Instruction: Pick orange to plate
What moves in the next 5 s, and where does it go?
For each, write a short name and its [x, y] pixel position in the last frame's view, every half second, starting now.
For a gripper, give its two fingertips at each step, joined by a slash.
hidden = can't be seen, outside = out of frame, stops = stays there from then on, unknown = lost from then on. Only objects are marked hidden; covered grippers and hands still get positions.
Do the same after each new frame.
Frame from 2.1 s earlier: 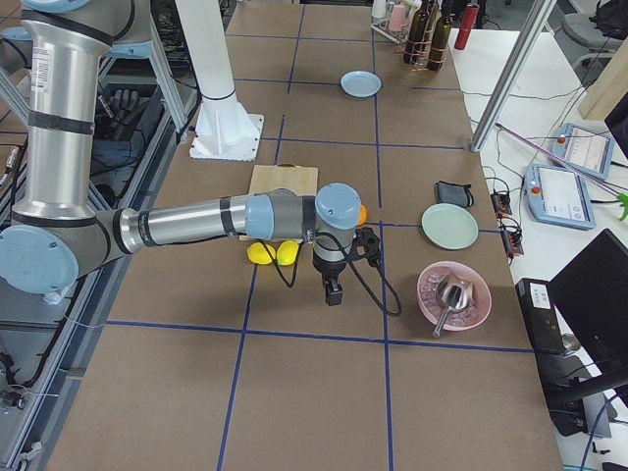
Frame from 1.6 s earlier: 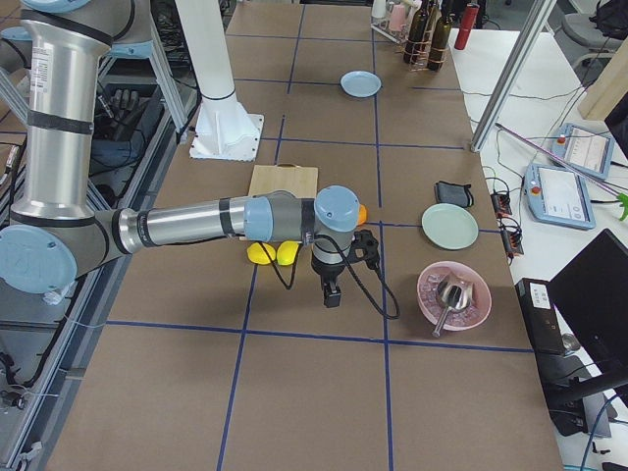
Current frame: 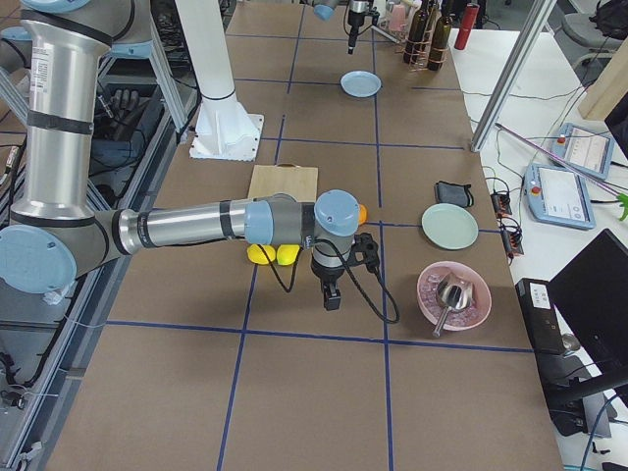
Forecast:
light blue plate: [360, 83] [360, 83] [359, 84] [354, 85] [354, 90] [358, 104] [353, 117] [348, 130] [344, 140] stops
robot's left gripper: [354, 53]/[352, 60] [355, 64]/[353, 72] [354, 70]/[352, 79] [353, 76]/[352, 78] [359, 79]/[359, 80] [355, 96]/[355, 97] [341, 120]/[341, 120] [342, 128]/[342, 128] [342, 124]/[343, 128] [341, 111]/[343, 115] [342, 105]/[343, 108]
robot's right gripper: [321, 274]/[328, 306] [324, 273]/[331, 305] [323, 273]/[330, 305] [324, 267]/[329, 300] [322, 260]/[326, 293] [321, 259]/[325, 291] [320, 250]/[324, 283] [320, 247]/[326, 280] [321, 240]/[329, 272] [332, 217]/[339, 244] [345, 200]/[349, 223]

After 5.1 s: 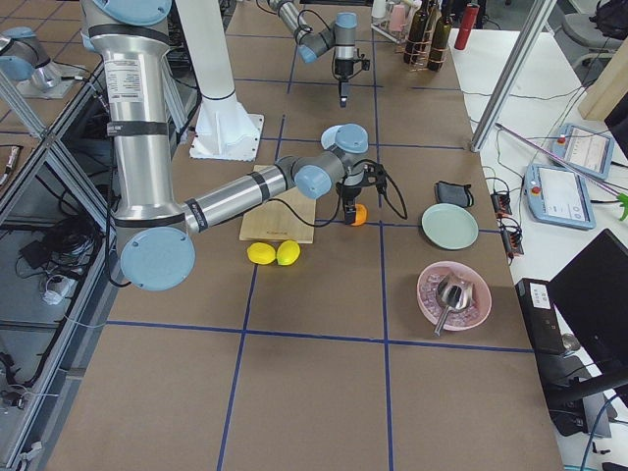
orange fruit: [356, 215] [356, 215] [356, 215] [356, 214] [356, 214] [356, 213] [353, 193] [348, 159] [345, 137] stops
robot's right gripper: [348, 198]/[351, 221] [354, 198]/[355, 219] [352, 200]/[354, 220] [353, 202]/[355, 221] [355, 206]/[357, 226] [357, 208]/[357, 224] [358, 173]/[356, 188] [353, 138]/[346, 152] [347, 134]/[339, 146] [348, 137]/[341, 148] [350, 137]/[343, 148]

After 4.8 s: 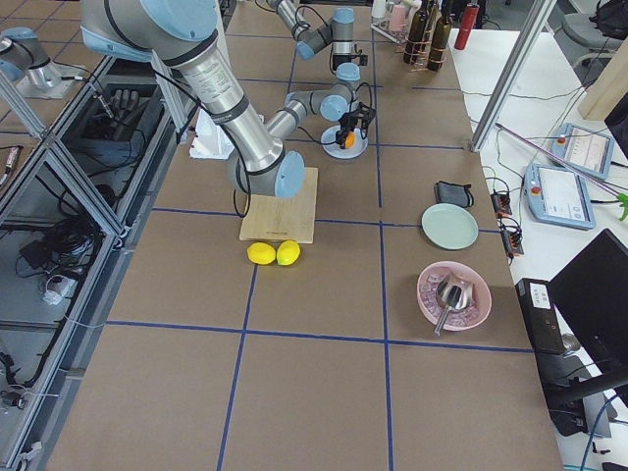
robot's left gripper: [340, 101]/[341, 104] [340, 101]/[341, 104] [340, 102]/[341, 105] [340, 102]/[341, 105] [350, 85]/[350, 88] [363, 53]/[358, 58] [375, 9]/[369, 16] outside outside/[357, 1] stops
robot's right gripper: [350, 138]/[342, 149] [351, 134]/[343, 148] [351, 126]/[342, 142] [351, 141]/[341, 160] [350, 195]/[345, 218] [355, 253]/[354, 281] [355, 286]/[357, 319] [356, 276]/[360, 309] [348, 278]/[355, 309] [343, 280]/[351, 311] [343, 282]/[351, 313]

